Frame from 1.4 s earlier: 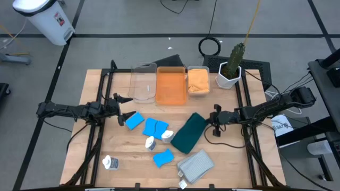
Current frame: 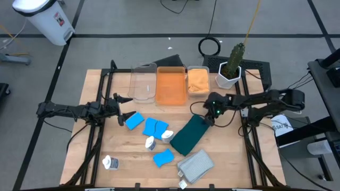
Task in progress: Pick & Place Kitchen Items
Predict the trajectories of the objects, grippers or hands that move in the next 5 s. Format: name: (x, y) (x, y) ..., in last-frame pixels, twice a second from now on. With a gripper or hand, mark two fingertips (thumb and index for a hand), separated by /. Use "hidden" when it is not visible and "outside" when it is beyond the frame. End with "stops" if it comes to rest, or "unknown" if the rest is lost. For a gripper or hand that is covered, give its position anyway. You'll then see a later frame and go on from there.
dark green cloth: (190, 135) (189, 137) (189, 135) (190, 132) (190, 130) (194, 123) (194, 113) (198, 82) (194, 83) (195, 85) (206, 76)
robot's right gripper: (202, 123)/(204, 118) (200, 127)/(201, 123) (199, 125)/(200, 123) (198, 123)/(198, 123) (200, 116)/(200, 116) (204, 113)/(204, 113) (205, 105)/(205, 105) (207, 78)/(207, 78) (200, 70)/(200, 70) (204, 78)/(204, 78) (216, 62)/(216, 62)

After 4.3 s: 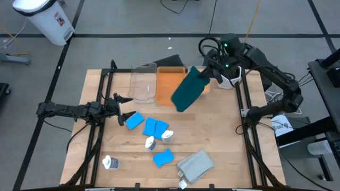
dark green cloth: (190, 89) (204, 79) (204, 72) (200, 65) (200, 63) (199, 60) (200, 57) (204, 55) (202, 56) (197, 60) (197, 59)
hand on the right: outside outside outside outside outside outside (238, 185)/(245, 182) (238, 180)/(243, 174) (235, 178)/(240, 172) (233, 184)/(238, 180) (239, 187)/(244, 182)
robot's right gripper: (200, 75)/(200, 75) (215, 70)/(215, 70) (211, 52)/(211, 52) (206, 50)/(206, 50) (207, 51)/(207, 51) (206, 54)/(206, 54) (207, 45)/(207, 45) (208, 39)/(208, 39) (206, 47)/(206, 47) (201, 54)/(201, 54) (204, 52)/(204, 52)

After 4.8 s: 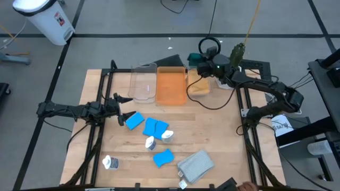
dark green cloth: (196, 60) (198, 56) (199, 52) (199, 54) (198, 59) (199, 65) (200, 72) (199, 79) (199, 86) (198, 84) (196, 80)
hand on the right: (236, 189)/(241, 185) (243, 185)/(247, 177) (246, 179)/(249, 167) (242, 178)/(244, 167) (242, 185)/(245, 180) outside outside outside outside outside outside
robot's right gripper: (202, 53)/(202, 53) (207, 47)/(207, 47) (206, 43)/(206, 43) (207, 40)/(207, 40) (205, 52)/(205, 52) (209, 63)/(209, 63) (207, 79)/(207, 79) (207, 90)/(207, 90) (207, 96)/(207, 96) (201, 83)/(201, 83) (201, 73)/(201, 73)

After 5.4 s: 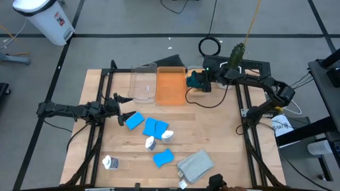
dark green cloth: (196, 80) (197, 68) (197, 63) (199, 60) (200, 66) (199, 75) (198, 79) stops
hand on the right: (223, 187)/(232, 188) (239, 189)/(244, 185) (245, 188)/(250, 183) (247, 188)/(252, 183) (246, 189)/(251, 184) outside outside outside outside (224, 180)/(232, 180) (235, 189)/(239, 184)
robot's right gripper: (199, 75)/(199, 75) (203, 57)/(203, 57) (206, 49)/(206, 49) (207, 48)/(207, 48) (206, 55)/(206, 55) (205, 65)/(205, 65) (209, 77)/(209, 77) (204, 86)/(204, 86) (199, 76)/(199, 76) (200, 72)/(200, 71) (203, 61)/(205, 55)

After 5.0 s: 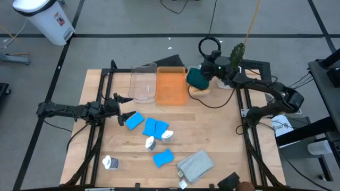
robot's right gripper: (203, 61)/(205, 55) (201, 71)/(201, 71) (198, 78)/(198, 78) (200, 79)/(200, 79) (196, 76)/(196, 76) (194, 81)/(194, 81) (197, 75)/(197, 75) (202, 110)/(202, 107) (211, 148)/(209, 140) (205, 160)/(202, 152) (204, 156)/(203, 156)

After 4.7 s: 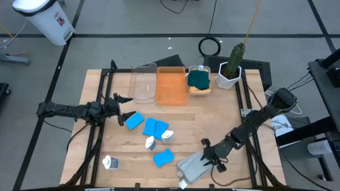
grey cloth with tag: (195, 166) (194, 158) (195, 147) (195, 143) (195, 143) (194, 143) (192, 141) (191, 119) (194, 83) (202, 57) (197, 64)
hand on the right: outside outside outside outside outside outside outside outside outside (252, 189)/(257, 187) (238, 186)/(246, 183)
robot's right gripper: (203, 165)/(201, 160) (205, 147)/(205, 147) (199, 127)/(199, 126) (205, 133)/(209, 127) (203, 138)/(207, 134) (204, 136)/(206, 134) (201, 131)/(201, 131) (198, 113)/(198, 113) (199, 80)/(199, 80) (213, 48)/(213, 48) (203, 59)/(203, 59)

